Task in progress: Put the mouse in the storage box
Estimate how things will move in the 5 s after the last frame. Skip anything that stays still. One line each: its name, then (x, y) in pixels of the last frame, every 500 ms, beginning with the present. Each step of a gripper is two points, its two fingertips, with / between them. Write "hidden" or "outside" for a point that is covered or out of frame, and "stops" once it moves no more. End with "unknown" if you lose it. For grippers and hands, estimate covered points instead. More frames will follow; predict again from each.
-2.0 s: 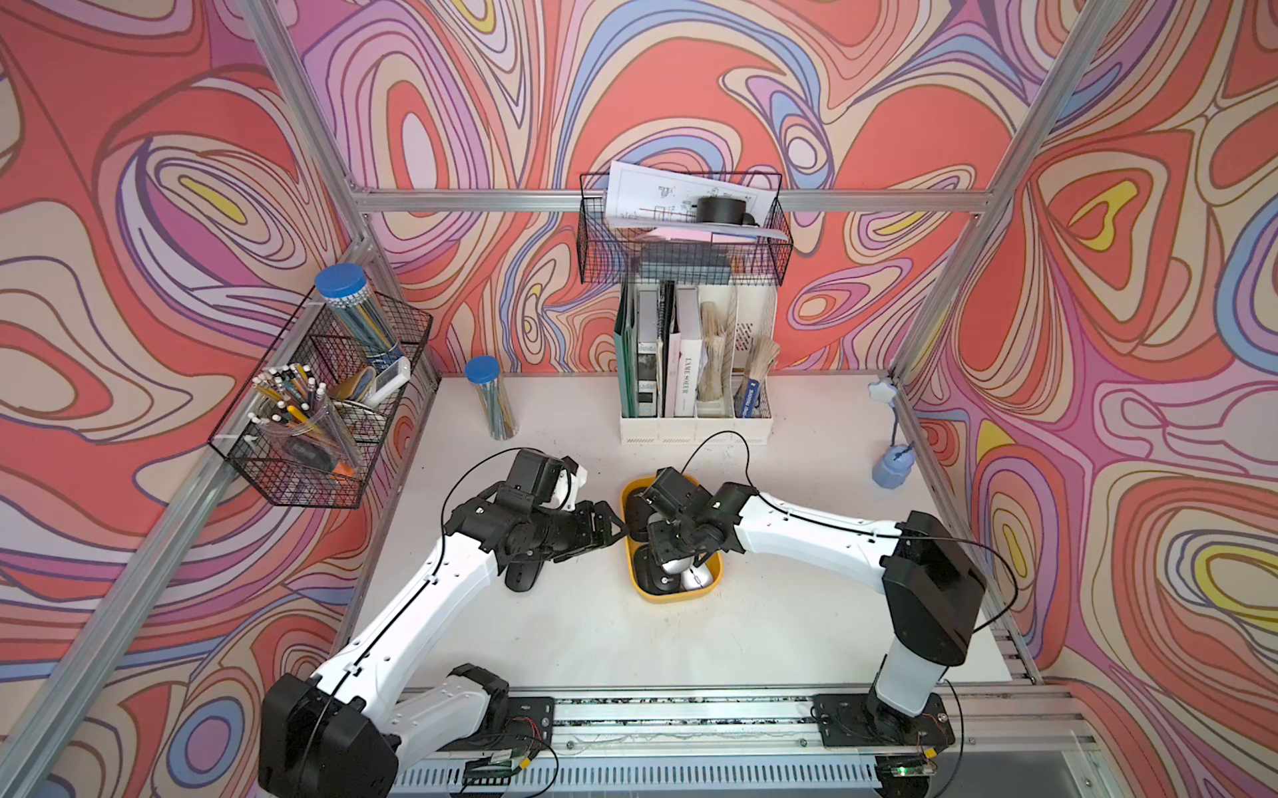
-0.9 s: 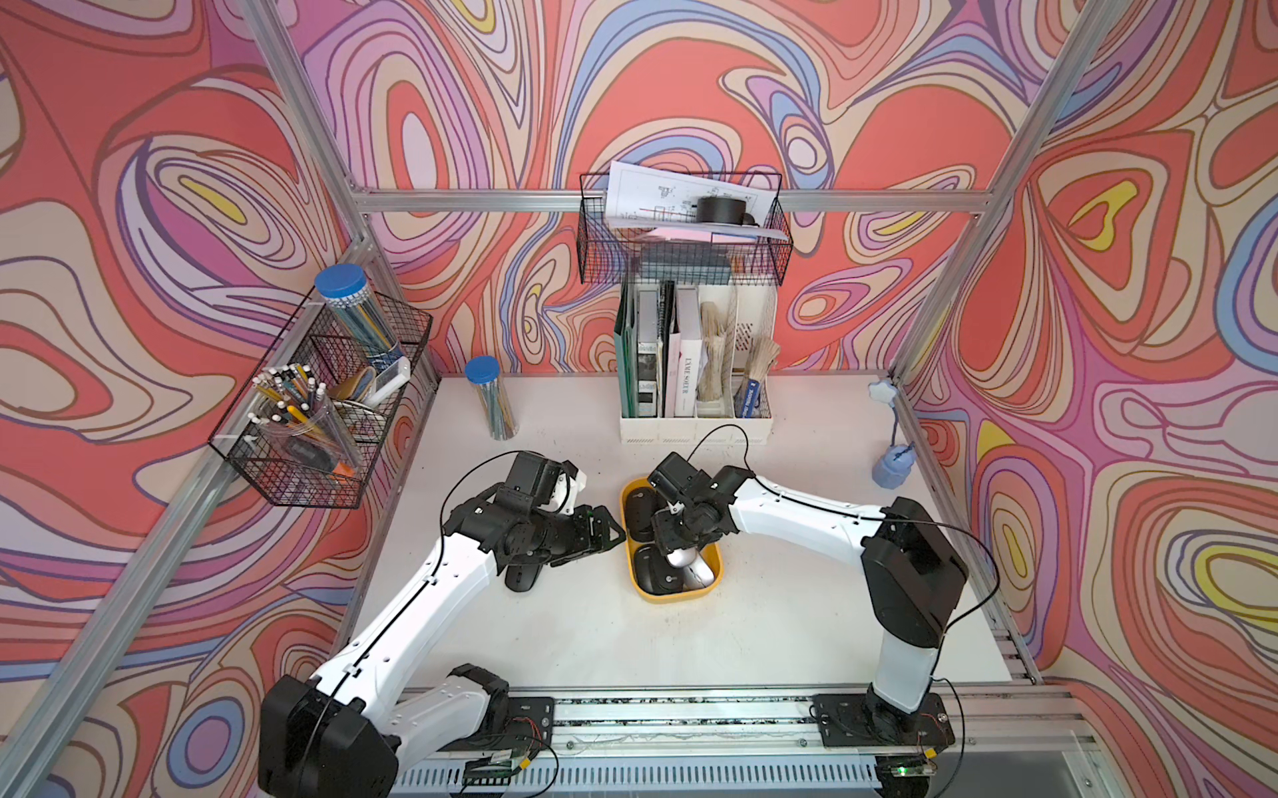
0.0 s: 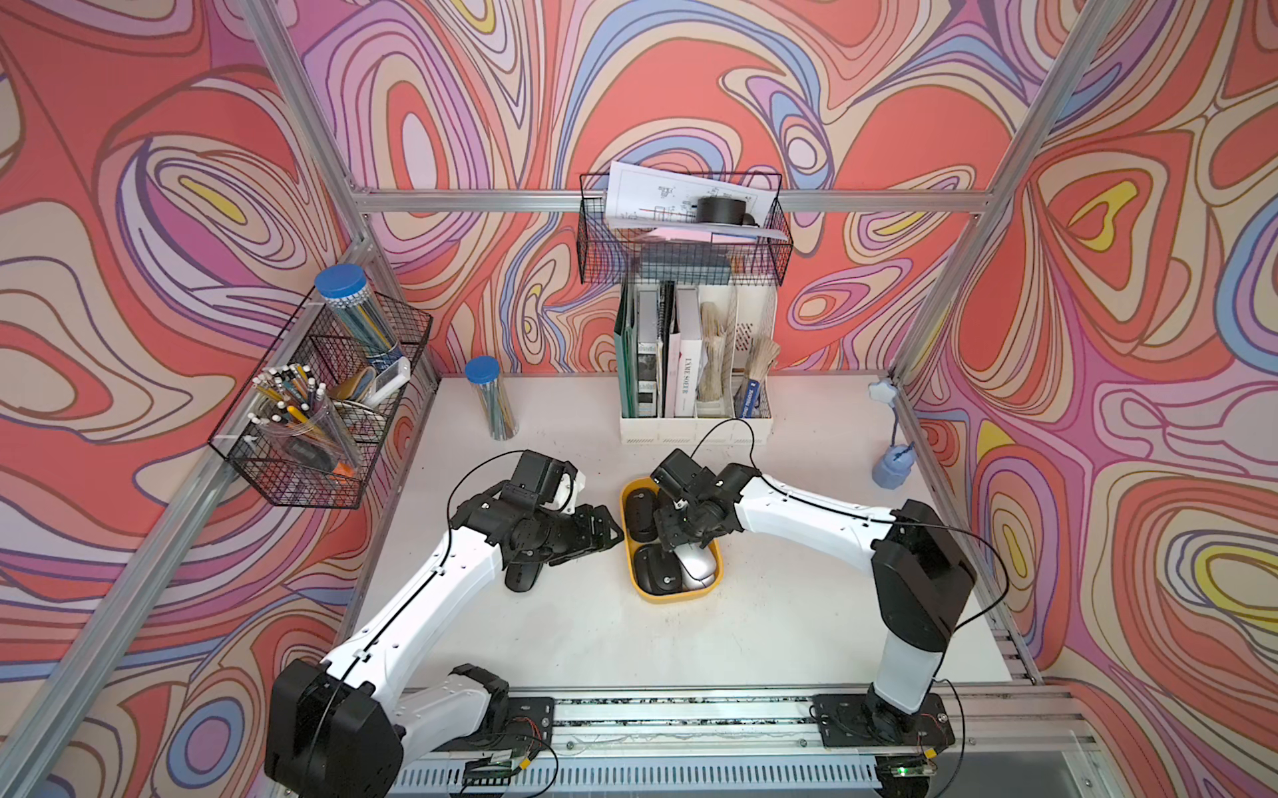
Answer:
black computer mouse: (525, 567) (525, 567) (525, 567) (525, 567) (525, 567) (525, 567) (529, 565) (535, 563) (537, 563) (543, 561) (568, 551)
robot's left gripper: (588, 548)/(622, 536) (579, 545)/(615, 534) (552, 532)/(592, 523) (503, 544)/(555, 539) (499, 564)/(550, 554) (506, 570)/(555, 559) (516, 575)/(553, 565) (521, 570)/(558, 561) (521, 569)/(557, 560) (528, 568)/(558, 559) (538, 554)/(568, 544)
robot's right gripper: (662, 535)/(697, 527) (661, 527)/(694, 520) (648, 541)/(680, 534) (621, 544)/(657, 533) (628, 540)/(663, 529) (632, 540)/(666, 529) (640, 543)/(674, 533) (621, 558)/(650, 546) (609, 564)/(638, 553) (612, 567)/(641, 556) (621, 559)/(651, 545)

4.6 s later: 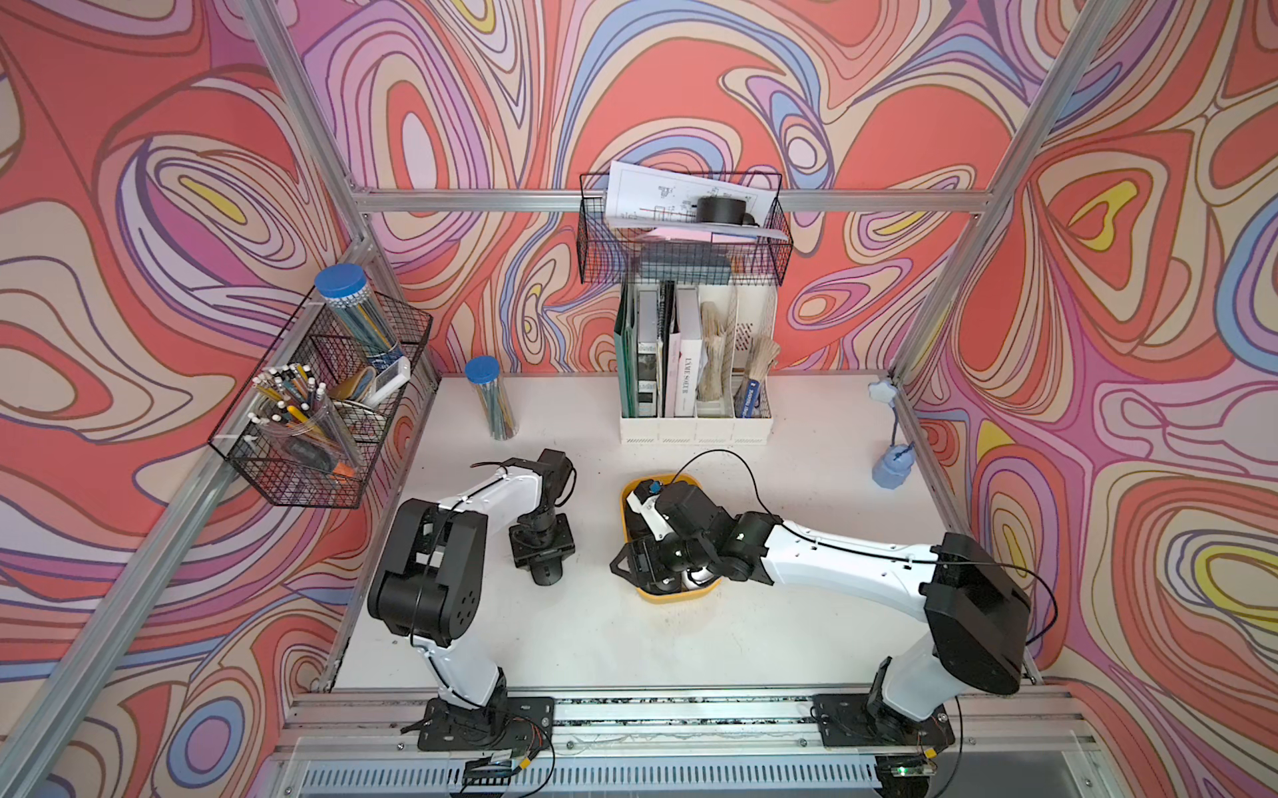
black computer mouse: (545, 561) (576, 547) (606, 534) (637, 521) (655, 523) stops
robot's left gripper: (532, 568)/(562, 559) (541, 550)/(572, 539) (574, 540)/(606, 532) (621, 518)/(653, 514) (649, 520)/(680, 519) (656, 515)/(687, 516) (651, 525)/(682, 527) (649, 525)/(684, 528) (639, 508)/(681, 511) (579, 481)/(634, 492) (508, 480)/(562, 482)
robot's right gripper: (613, 568)/(643, 557) (621, 556)/(651, 543) (649, 540)/(678, 529) (706, 520)/(740, 516) (717, 532)/(752, 530) (713, 537)/(749, 534) (713, 541)/(748, 538) (703, 547)/(737, 544) (703, 547)/(737, 544) (715, 498)/(766, 489) (729, 456)/(778, 442)

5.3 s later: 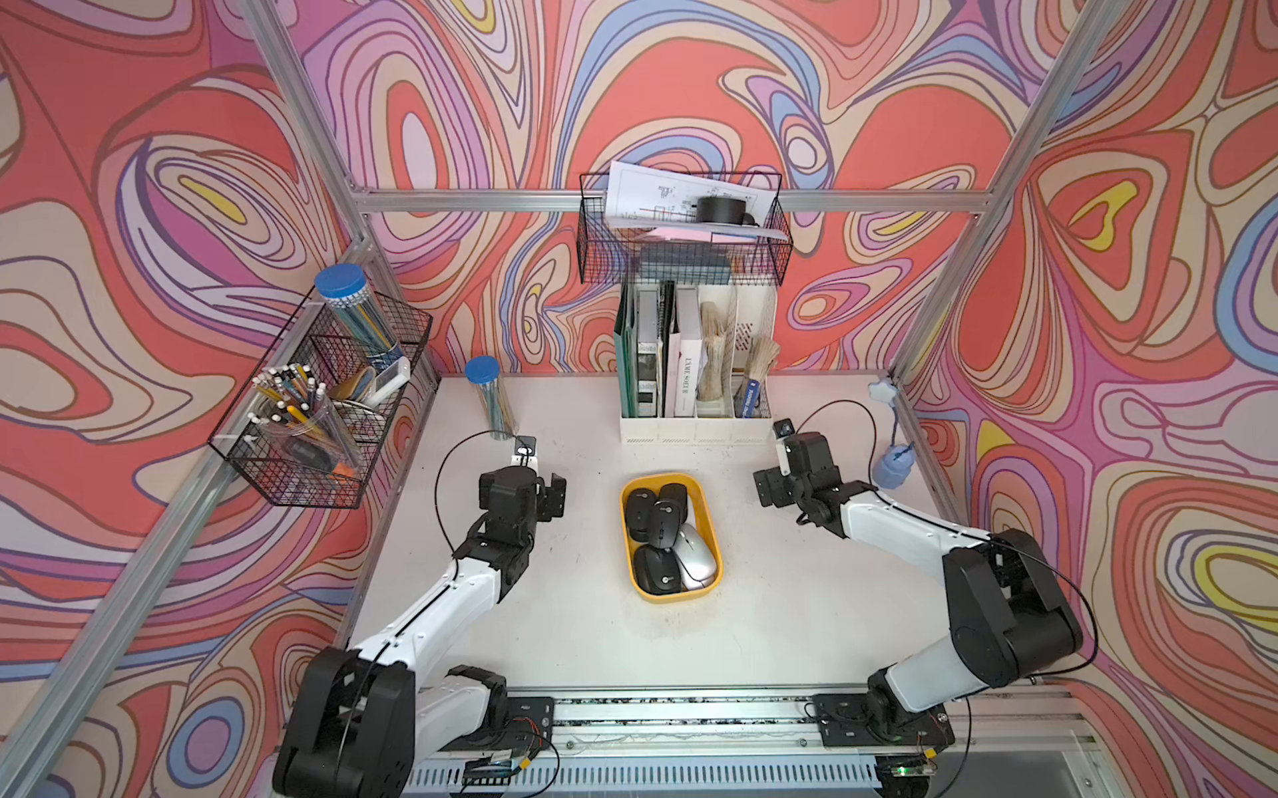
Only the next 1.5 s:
robot's right gripper: (760, 479)/(806, 466) (801, 478)/(849, 475) (797, 471)/(845, 471) (802, 462)/(849, 464)

